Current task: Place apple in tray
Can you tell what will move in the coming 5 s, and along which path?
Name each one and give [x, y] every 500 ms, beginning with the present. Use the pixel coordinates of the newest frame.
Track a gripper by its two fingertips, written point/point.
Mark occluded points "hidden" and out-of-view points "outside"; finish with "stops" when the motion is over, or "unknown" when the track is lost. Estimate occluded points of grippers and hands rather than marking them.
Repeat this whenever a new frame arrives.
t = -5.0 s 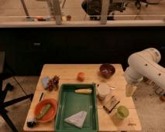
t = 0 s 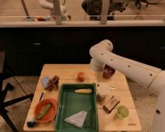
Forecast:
robot's right gripper: [98, 81]/[90, 67] [94, 80]/[86, 66] [92, 79]/[84, 65] [89, 78]/[81, 65] [90, 78]/[79, 67] [91, 77]/[77, 69] [91, 77]/[76, 71] [90, 77]/[75, 73] [88, 77]/[74, 73] [85, 77]/[78, 75] [82, 75]/[81, 74]

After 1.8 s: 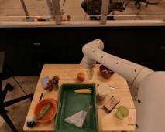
red apple: [81, 77] [81, 77] [81, 77] [81, 77] [81, 77] [82, 76] [82, 75] [81, 76] [80, 78] [80, 80] [79, 82]
robot's right gripper: [89, 78]/[80, 65] [91, 77]/[78, 68] [91, 76]/[77, 70] [90, 77]/[76, 72] [89, 77]/[75, 73] [86, 77]/[76, 75] [83, 76]/[80, 75] [82, 73]/[81, 73] [82, 73]/[81, 72] [83, 73]/[82, 73] [83, 75]/[82, 74]

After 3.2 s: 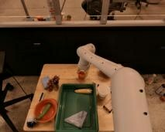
red apple: [82, 75] [81, 77] [80, 79] [79, 81] [78, 82] [78, 84] [77, 86] [76, 88] [75, 90] [74, 92] [73, 94]
robot's right gripper: [82, 75]/[81, 74] [82, 73]/[81, 73] [82, 73]/[81, 72] [82, 73]/[81, 73] [82, 75]/[81, 75] [82, 78]/[81, 78] [80, 82]/[79, 82] [78, 85]/[77, 85] [77, 88]/[75, 88] [75, 91]/[73, 91] [74, 93]/[72, 92]

